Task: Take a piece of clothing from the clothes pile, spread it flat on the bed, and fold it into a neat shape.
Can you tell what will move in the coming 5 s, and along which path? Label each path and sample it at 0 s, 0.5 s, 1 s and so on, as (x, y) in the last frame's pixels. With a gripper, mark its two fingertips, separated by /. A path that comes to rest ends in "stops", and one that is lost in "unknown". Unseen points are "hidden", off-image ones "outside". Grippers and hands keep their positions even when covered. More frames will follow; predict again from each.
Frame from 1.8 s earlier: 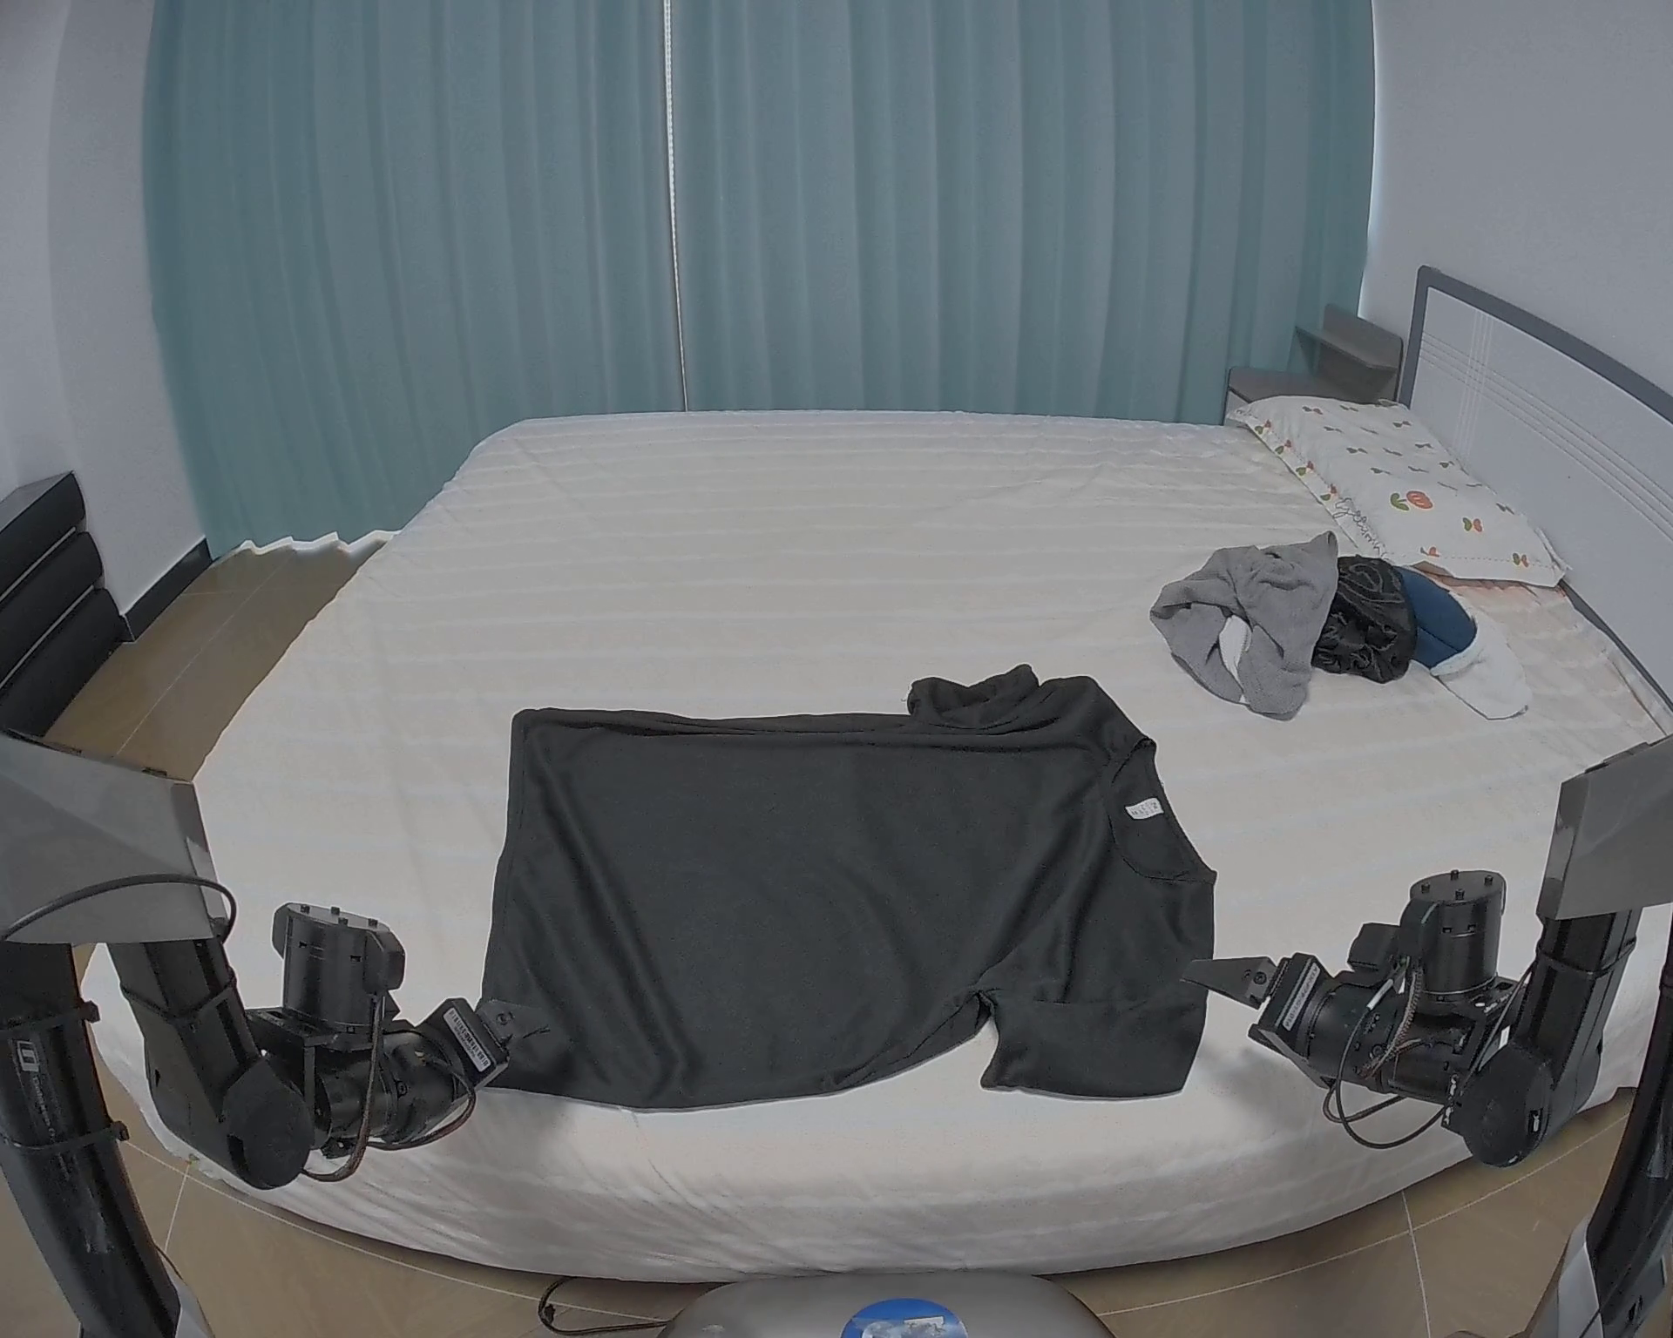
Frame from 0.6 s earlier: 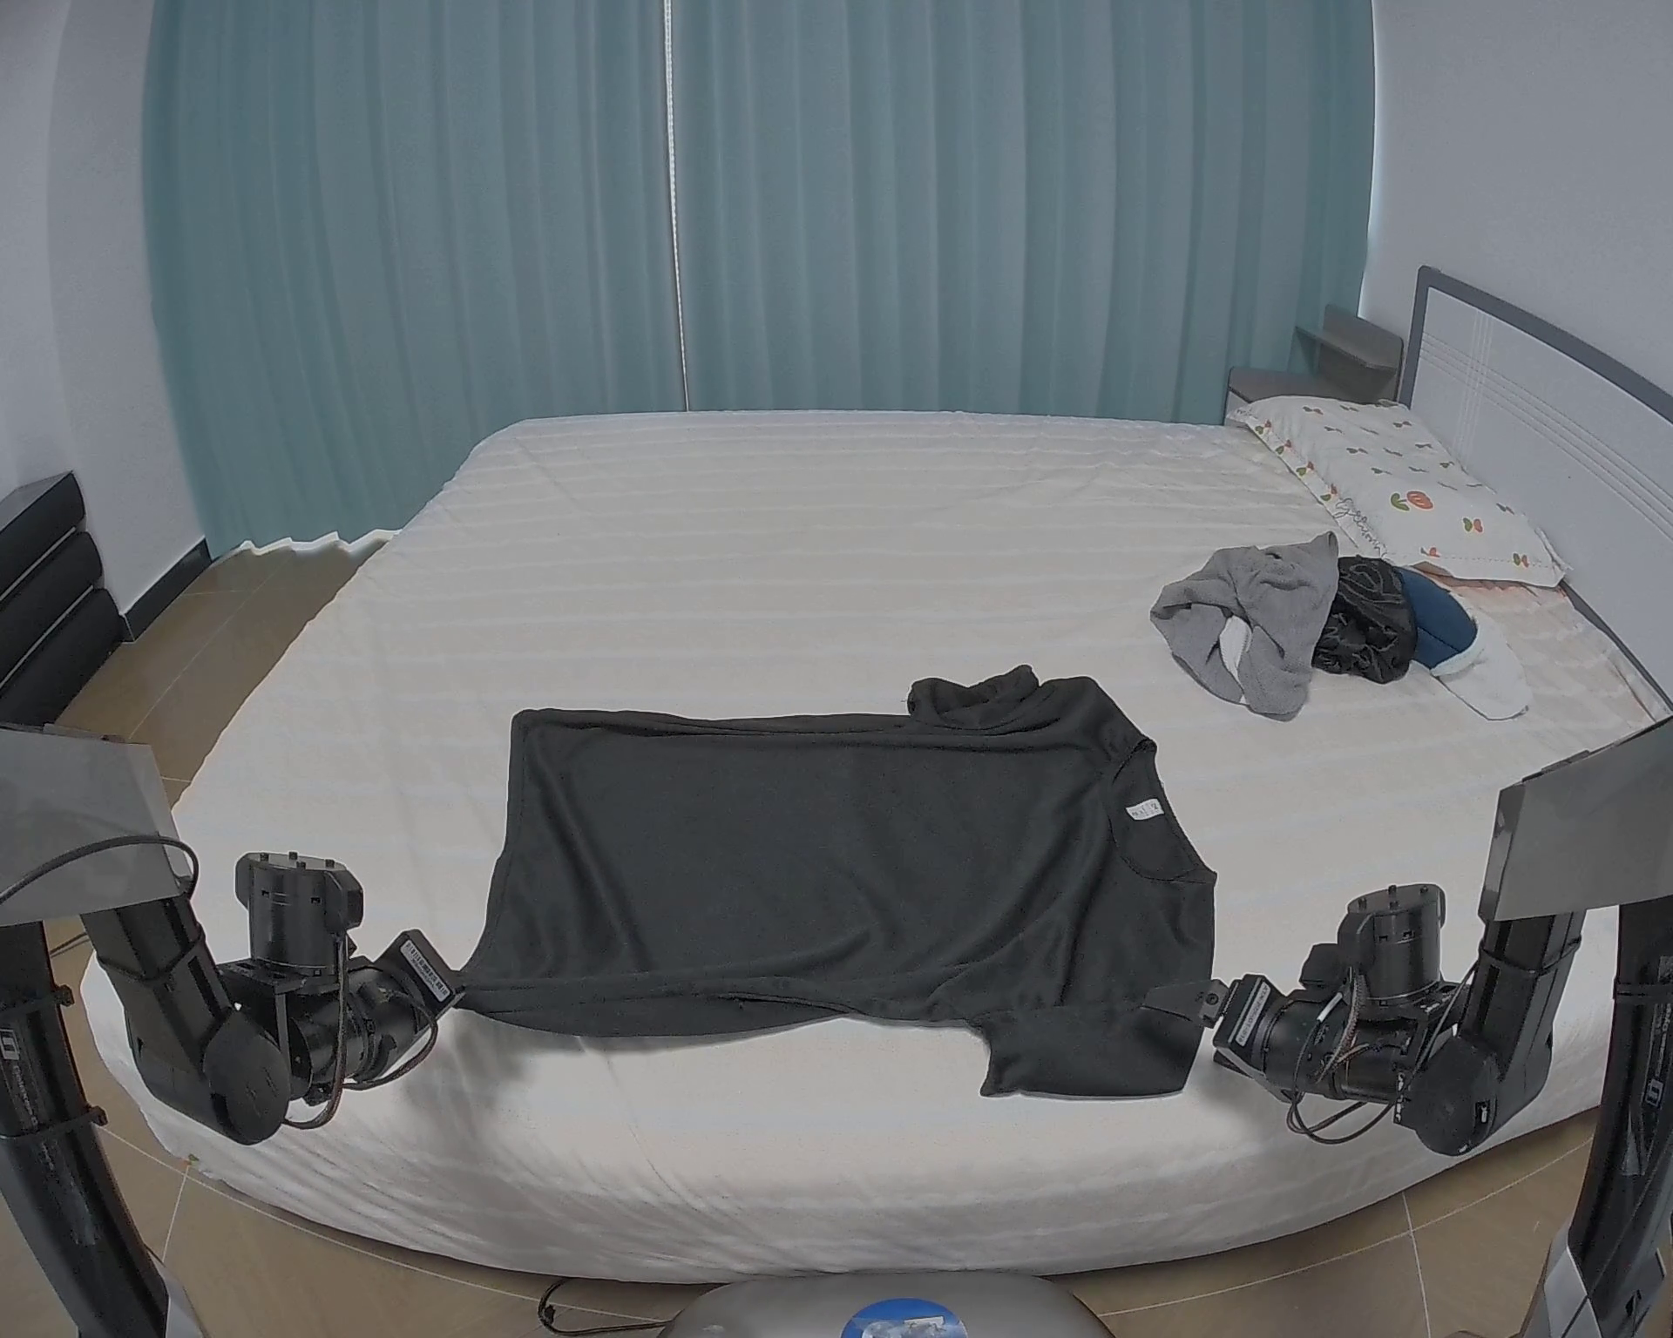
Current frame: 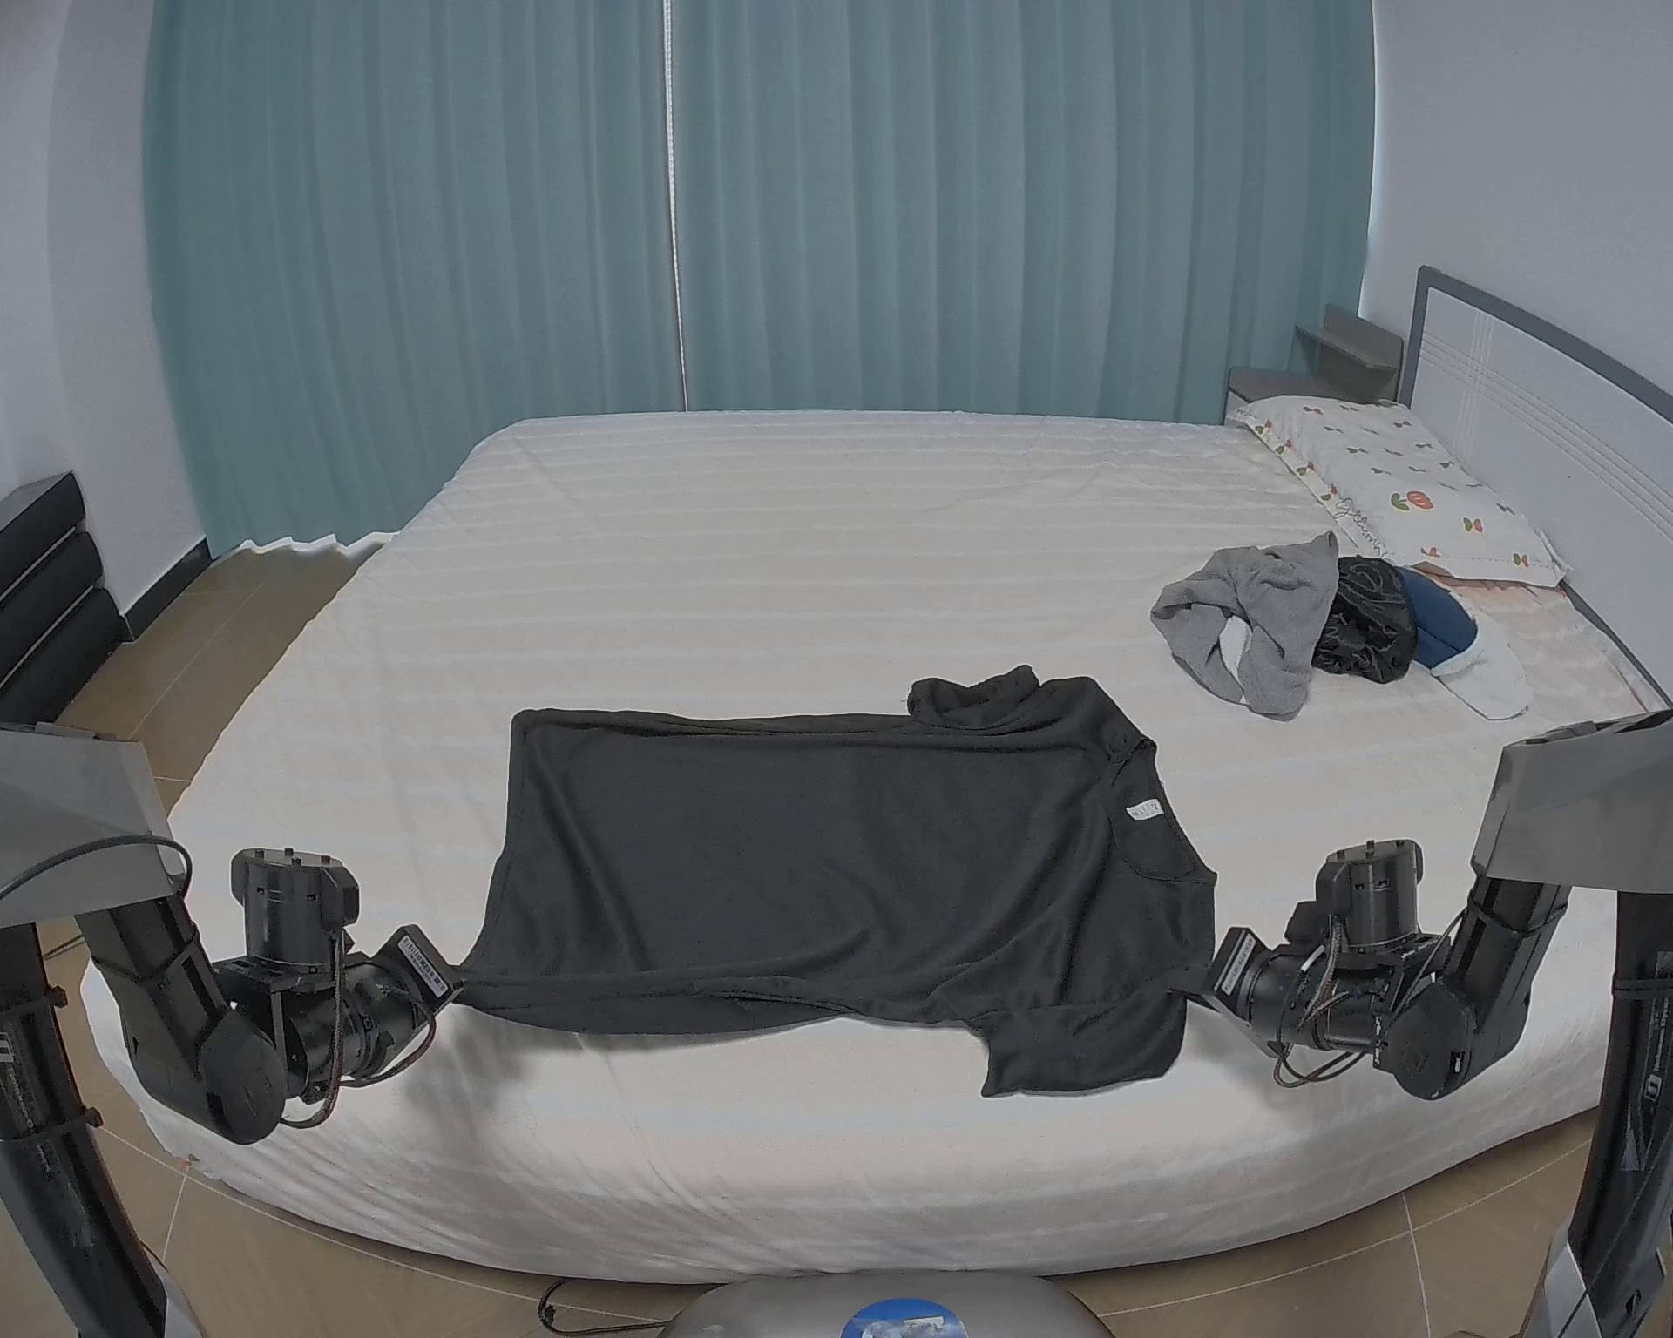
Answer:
black T-shirt: (857, 870) (855, 860) (850, 848) (847, 841) (847, 843) (847, 844) (847, 845) (847, 846) (853, 872) (842, 922) (839, 952)
robot's left gripper: (443, 981)/(448, 977) (424, 940)/(428, 934) (425, 902)/(427, 896) (429, 906)/(432, 900) (429, 915)/(432, 909) (430, 922)/(433, 916) (430, 921)/(432, 915) (425, 924)/(428, 919) (413, 983)/(418, 979) (405, 1072)/(411, 1071) (413, 1128)/(419, 1127)
robot's right gripper: (1177, 963)/(1181, 966) (1170, 853)/(1173, 856) (1149, 784)/(1153, 788) (1097, 778)/(1152, 833) (1101, 860)/(1169, 926) (1062, 907)/(1137, 970) (1037, 906)/(1084, 941) (1101, 939)/(1106, 943) (1180, 1031)/(1185, 1035) (1218, 1154)/(1224, 1156) (1215, 1219)/(1221, 1219)

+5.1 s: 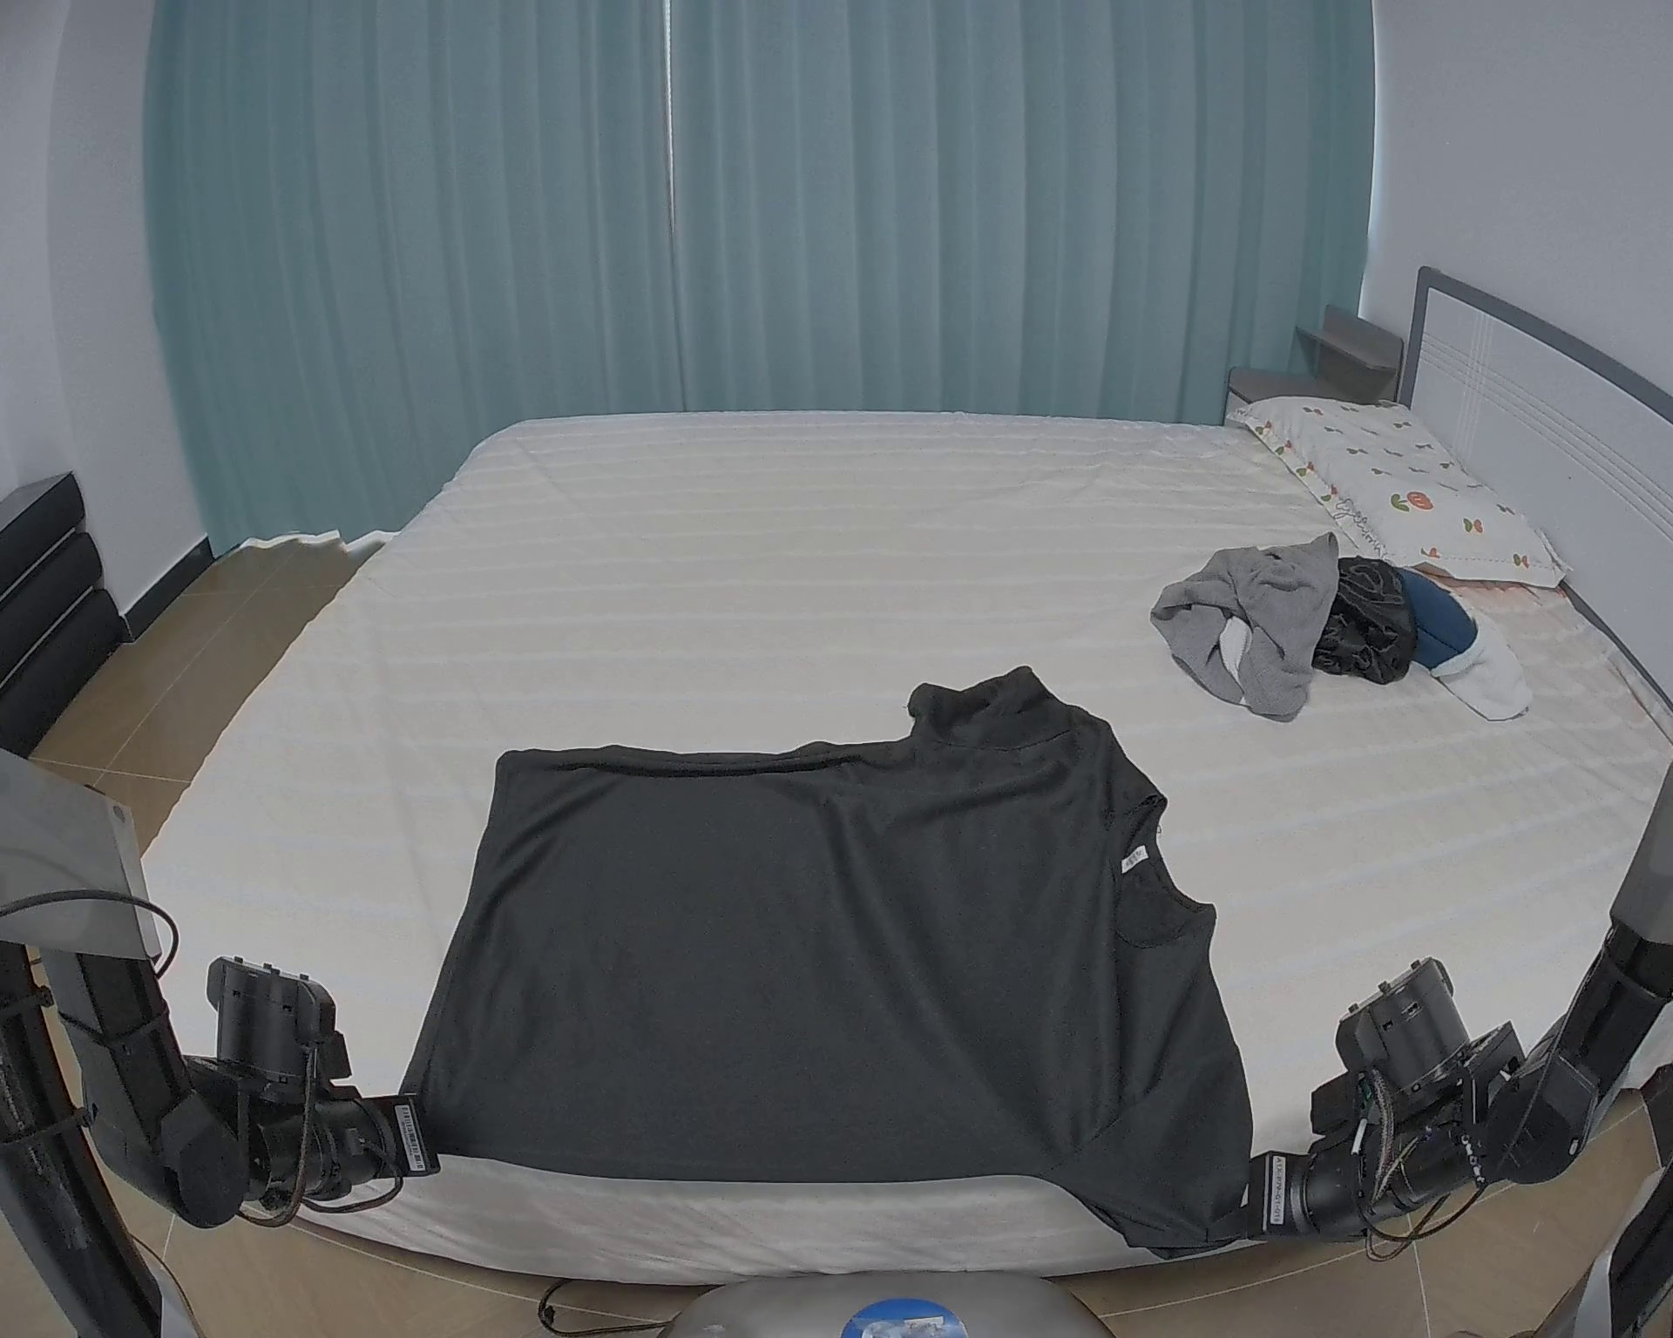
black T-shirt: (839, 956) (842, 962) (842, 962) (873, 962) (886, 990) (887, 1024) stops
robot's left gripper: (415, 1132)/(422, 1131) (379, 1132)/(486, 1122) (382, 1069)/(480, 1031) (375, 1056)/(470, 1016) (384, 1046)/(475, 997) (401, 963)/(482, 898) (461, 842)/(537, 777) (498, 811)/(568, 750) (516, 818)/(553, 786) (514, 759)/(518, 755) (508, 731)/(511, 727)
robot's right gripper: (1213, 1222)/(1220, 1222) (1166, 1134)/(1263, 1158) (1176, 1016)/(1261, 1061) (1186, 968)/(1257, 1031) (1186, 975)/(1256, 1038) (1187, 973)/(1257, 1036) (1188, 979)/(1258, 1042) (1182, 996)/(1251, 1058) (1183, 993)/(1252, 1055) (1181, 885)/(1244, 953) (1138, 719)/(1201, 788)

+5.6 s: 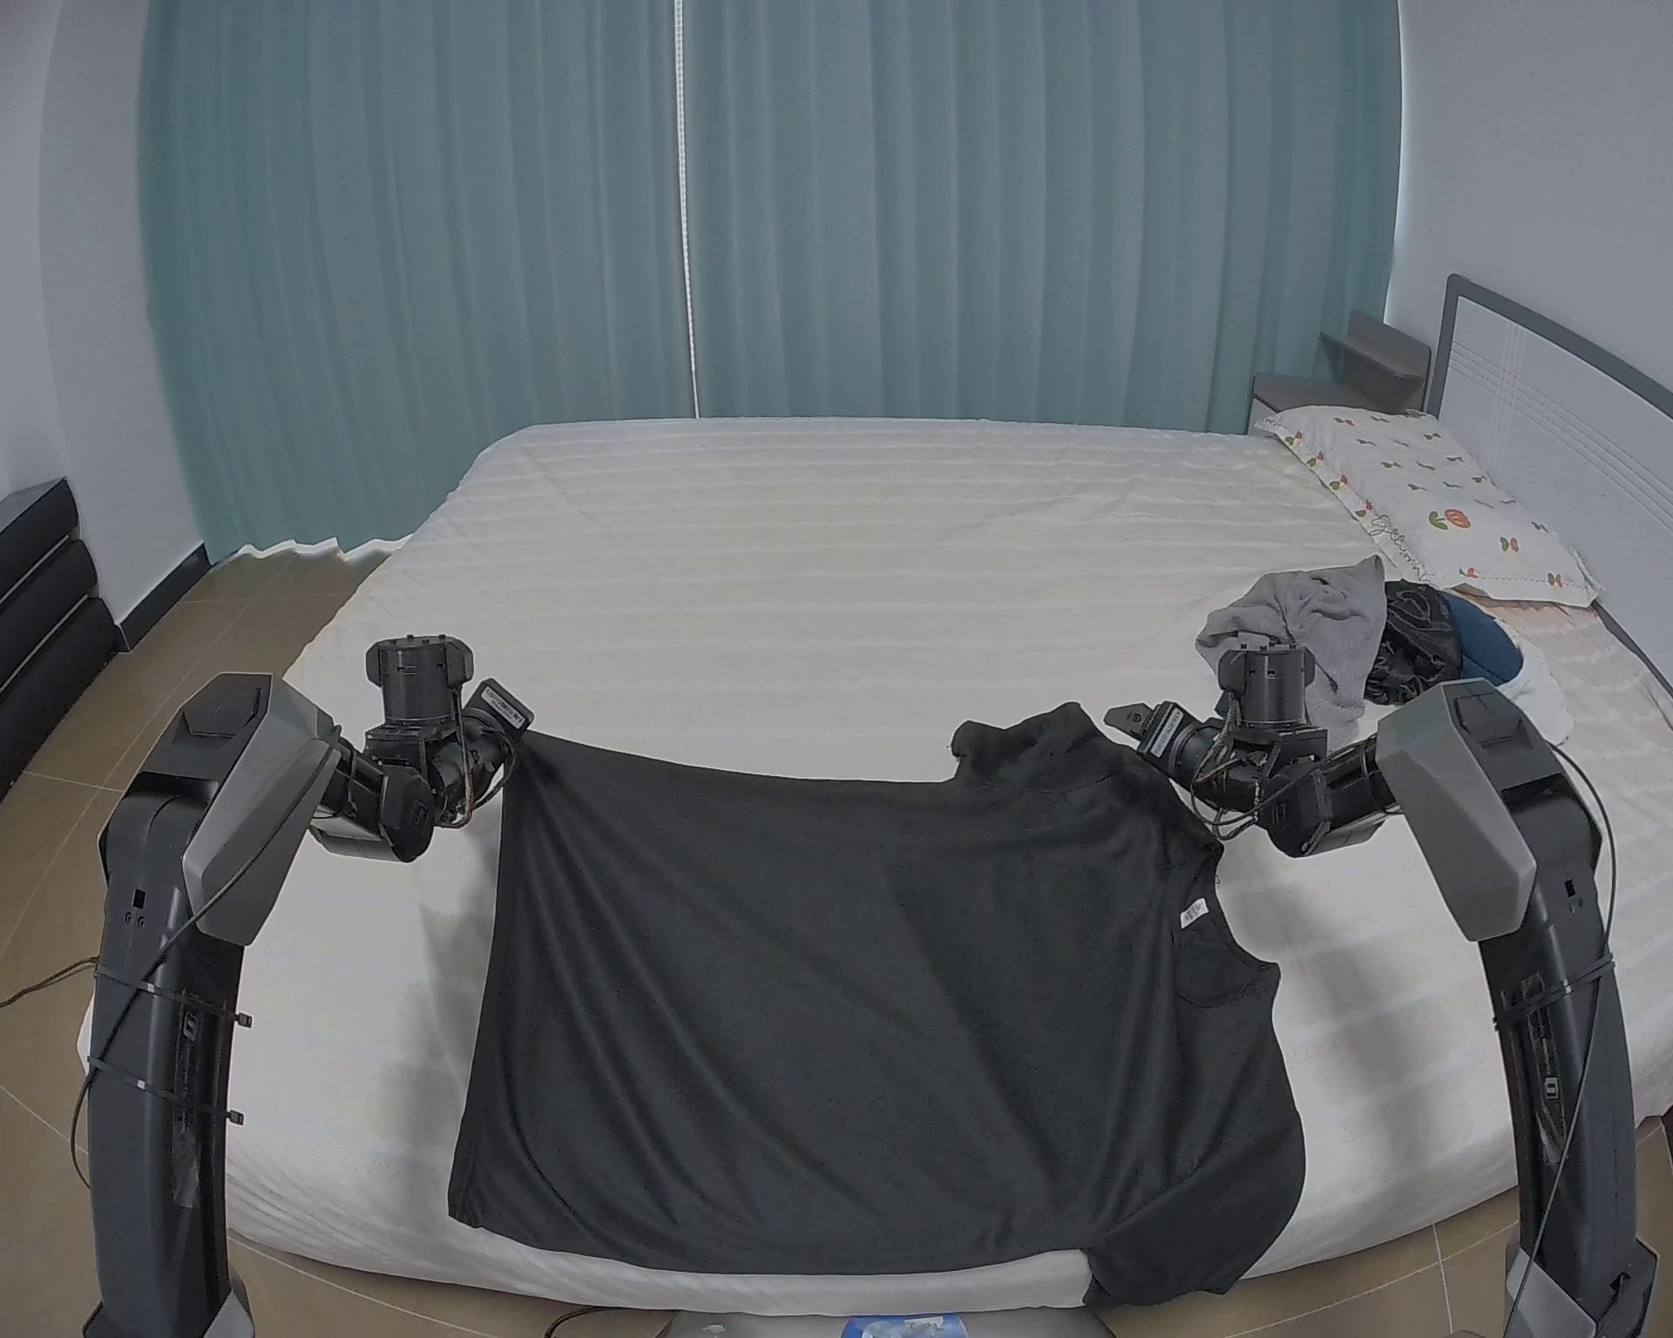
black T-shirt: (886, 1011) (886, 990) (886, 968) (886, 946) (887, 963) (889, 980) (887, 975) (880, 960) (863, 928) (847, 896) (826, 904)
robot's left gripper: (504, 730)/(507, 726) (503, 731)/(506, 727) (490, 695)/(493, 691) (489, 684)/(493, 680) (493, 741)/(519, 712) (467, 772)/(524, 706) (439, 836)/(502, 765) (416, 1003)/(483, 926) (427, 1027)/(489, 942) (431, 1037)/(496, 955) (396, 1039)/(464, 961)
robot's right gripper: (1116, 710)/(1184, 761) (1155, 757)/(1159, 760) (1180, 685)/(1183, 688) (1191, 638)/(1194, 641) (1153, 695)/(1181, 718) (1159, 691)/(1220, 746) (1201, 780)/(1263, 841) (1242, 934)/(1305, 998) (1254, 967)/(1315, 1031) (1238, 968)/(1300, 1032) (1194, 951)/(1258, 1009)

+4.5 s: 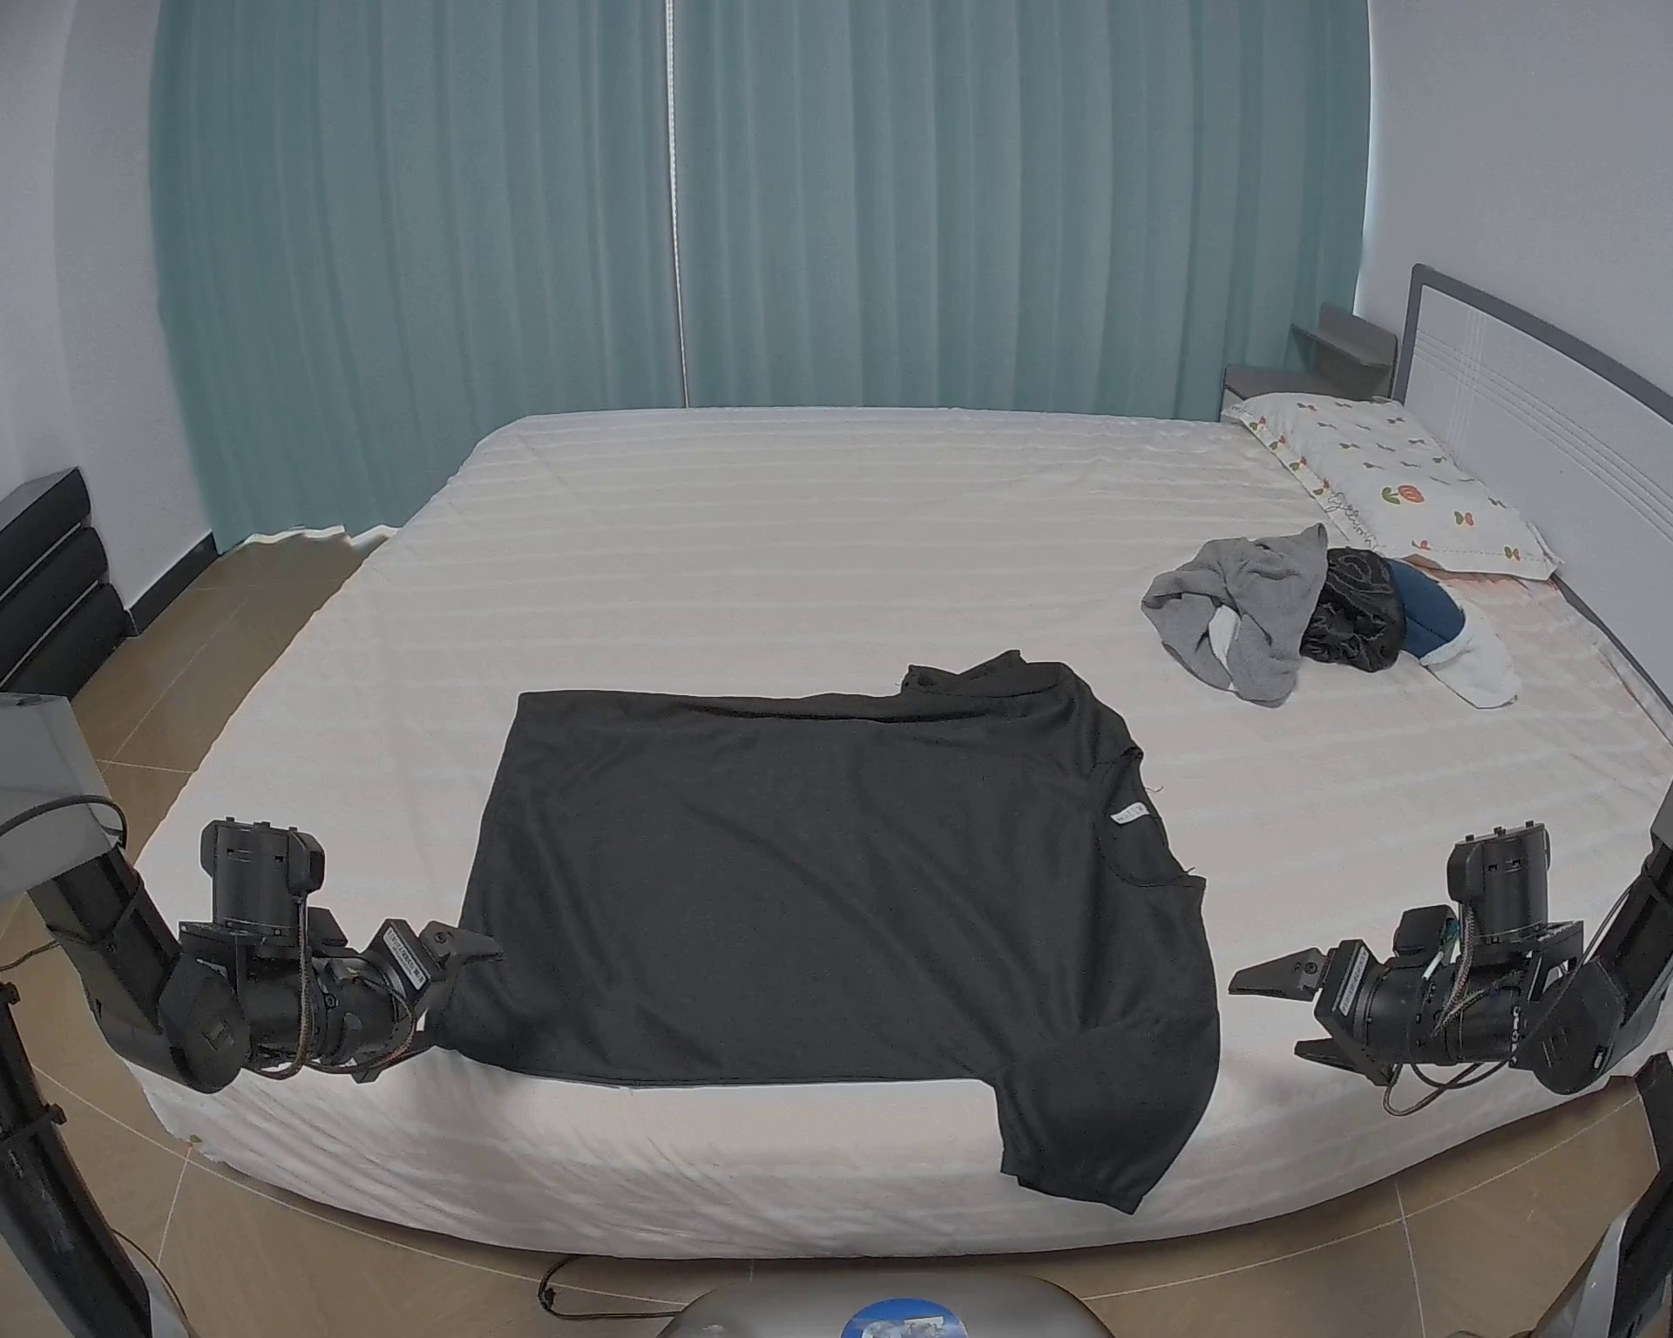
robot's left gripper: (431, 1037)/(496, 955) (396, 1039)/(464, 961) (387, 1037)/(454, 959) (388, 1045)/(455, 969) (394, 1055)/(463, 983) (397, 1049)/(469, 981) (426, 1040)/(431, 1036) (413, 1036)/(418, 1032) stops
robot's right gripper: (1238, 968)/(1300, 1032) (1194, 951)/(1258, 1009) (1142, 966)/(1210, 1019) (1185, 1026)/(1189, 1029) (1205, 1034)/(1210, 1037) (1207, 1034)/(1211, 1037) (1206, 1032)/(1210, 1035) (1204, 1016)/(1208, 1019) (1188, 954)/(1192, 957) (1156, 915)/(1208, 954) (1153, 992)/(1222, 1016)

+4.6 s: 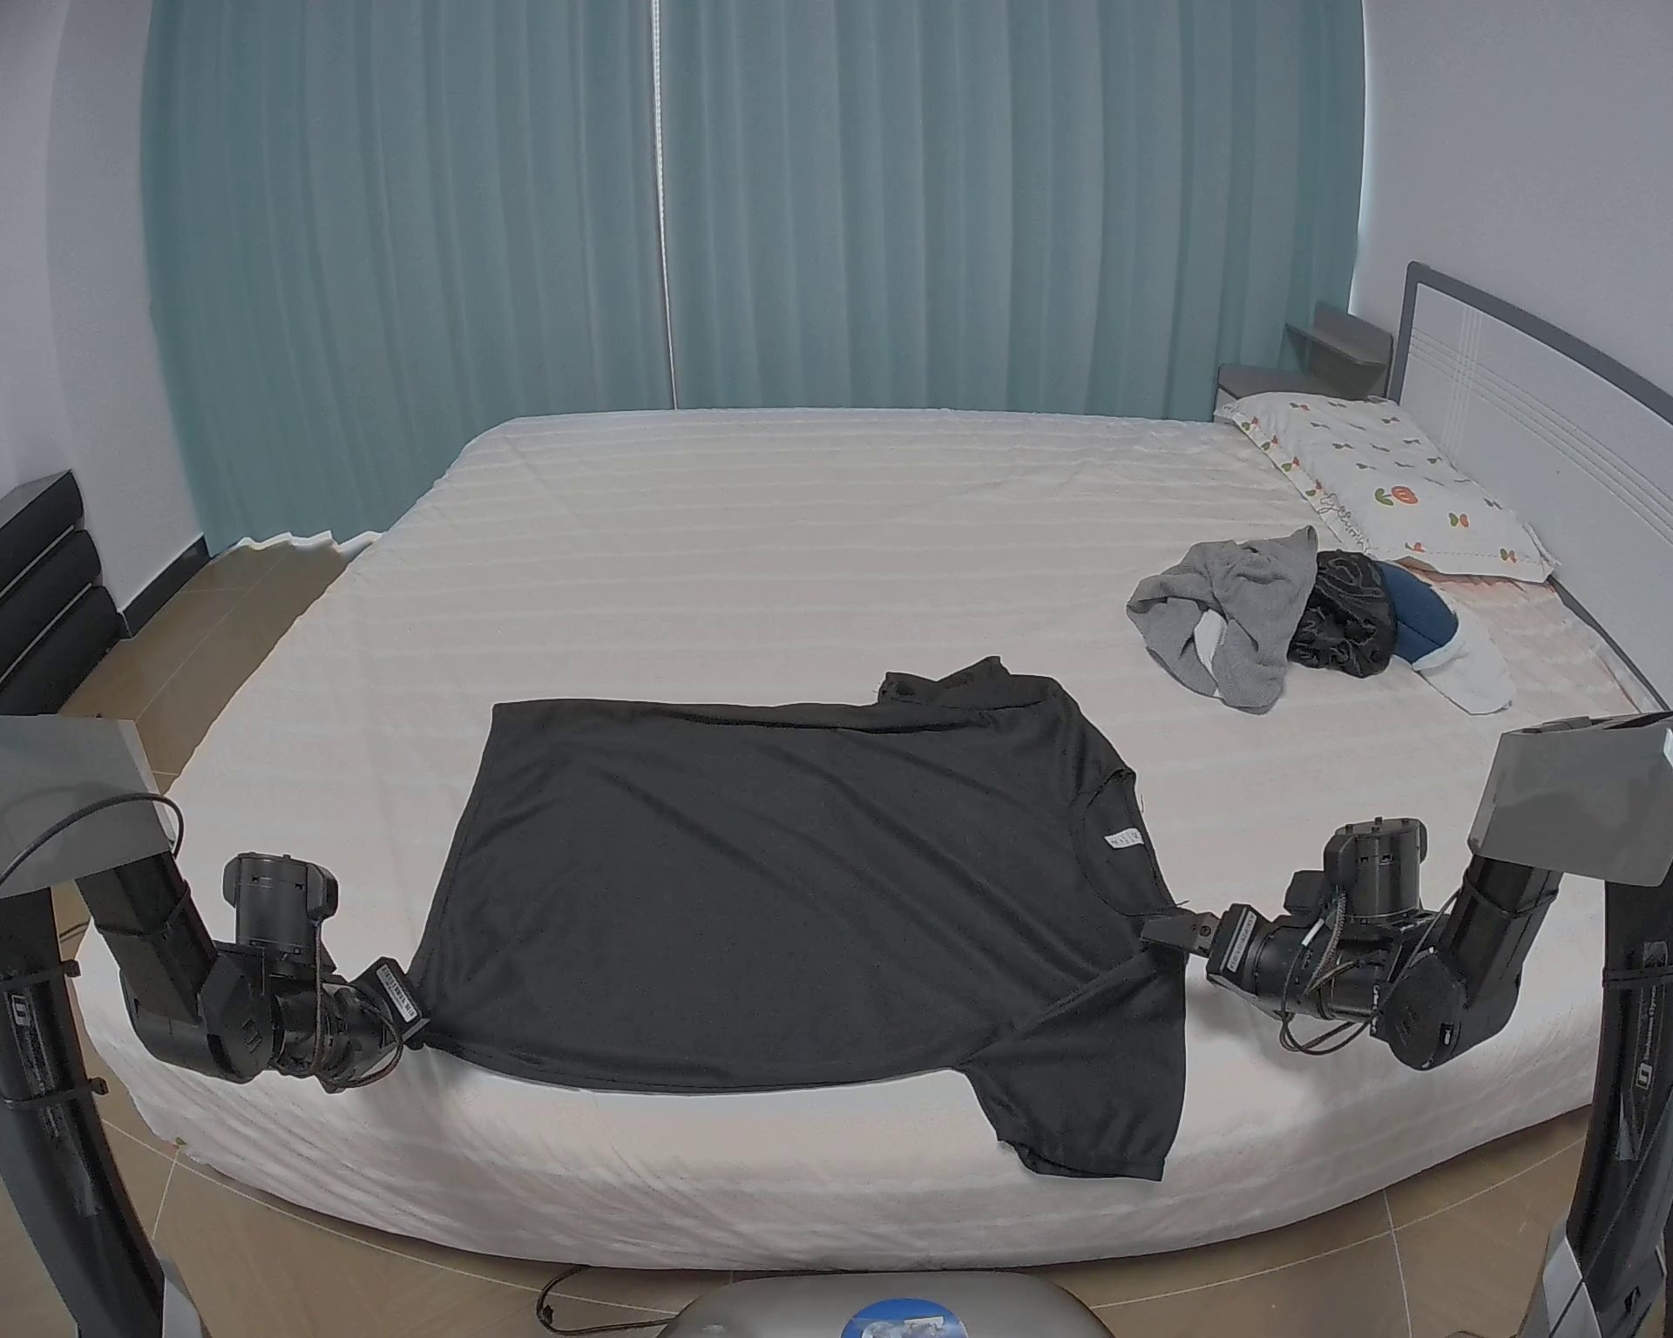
black T-shirt: (821, 899) (821, 899) (821, 899) (821, 899) (823, 899) (825, 906) (826, 920) (825, 946) (823, 975) (822, 1000) (820, 989)
robot's left gripper: (412, 1029)/(417, 1025) (414, 1033)/(418, 1029) (414, 1036)/(419, 1032) (414, 1036)/(419, 1032) (414, 1037)/(419, 1033) (402, 1027)/(407, 1024) (390, 1049)/(396, 1046) (370, 1077)/(376, 1075) (356, 1112)/(363, 1111) (349, 1159)/(356, 1159) (339, 1117)/(345, 1117)
robot's right gripper: (1152, 923)/(1217, 967) (1140, 1015)/(1210, 1035) (1120, 1049)/(1193, 1065) (1119, 1048)/(1180, 1062) (1165, 1060)/(1169, 1061) (1213, 1086)/(1217, 1087) (1238, 1115)/(1241, 1115) (1248, 1153)/(1252, 1153) (1268, 1173)/(1272, 1173) (1286, 1192)/(1290, 1191) (1298, 1139)/(1302, 1138)

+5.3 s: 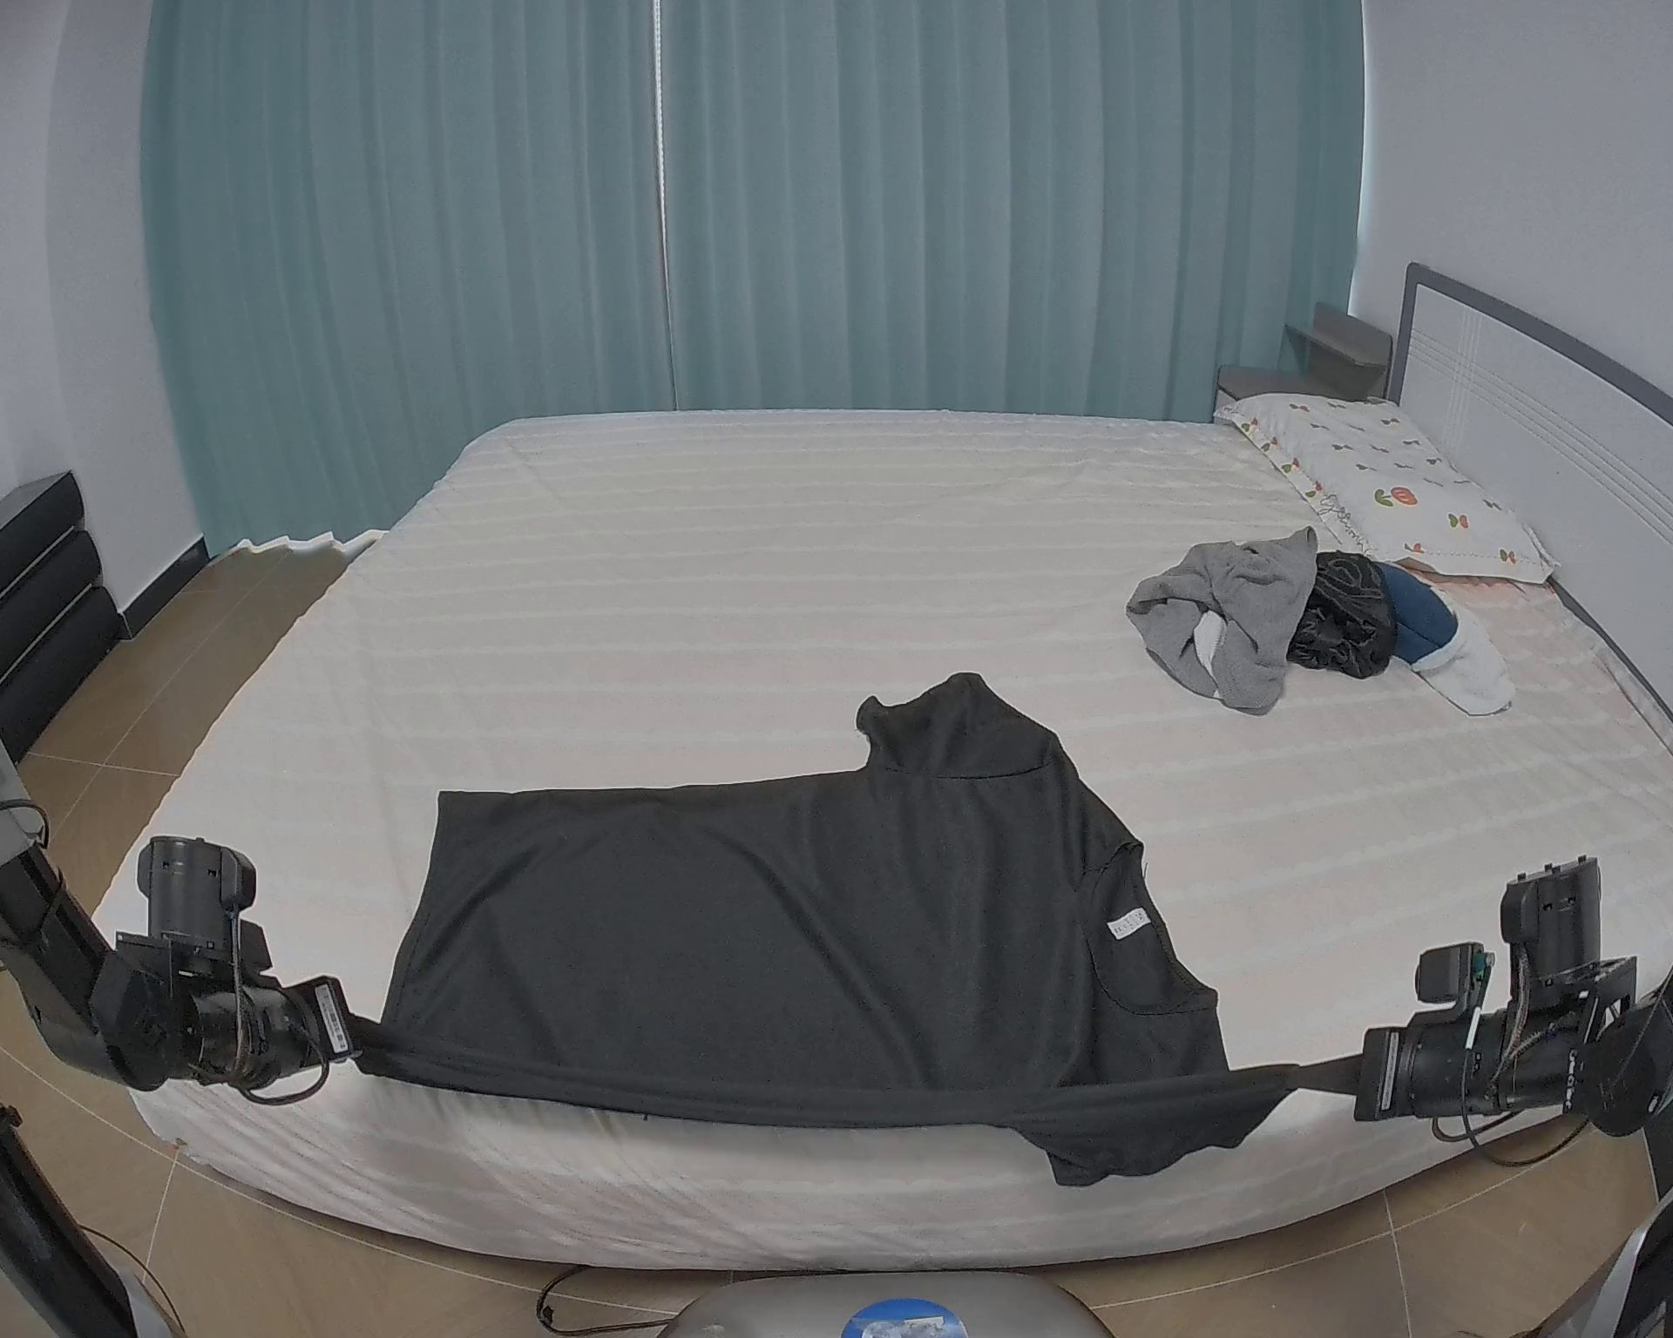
black T-shirt: (823, 951) (823, 930) (823, 932) (821, 943) (816, 940) (811, 936) (810, 936) (811, 936) (824, 939) (869, 946) (872, 974)
robot's left gripper: (334, 1025)/(340, 1023) (326, 984)/(332, 982) (332, 997)/(338, 995) (347, 1016)/(353, 1014) (376, 976)/(382, 974) (404, 962)/(411, 960) (368, 968)/(461, 923) (372, 979)/(452, 910) (370, 990)/(442, 913) (375, 999)/(446, 920) (412, 1041)/(493, 969)
robot's right gripper: (1295, 1051)/(1299, 1051) (1288, 1016)/(1292, 1016) (1294, 969)/(1298, 969) (1278, 997)/(1282, 997) (1238, 949)/(1242, 950) (1206, 934)/(1211, 935) (1160, 909)/(1235, 946) (1190, 902)/(1249, 977) (1192, 901)/(1244, 981) (1188, 914)/(1242, 994) (1187, 919)/(1241, 997)

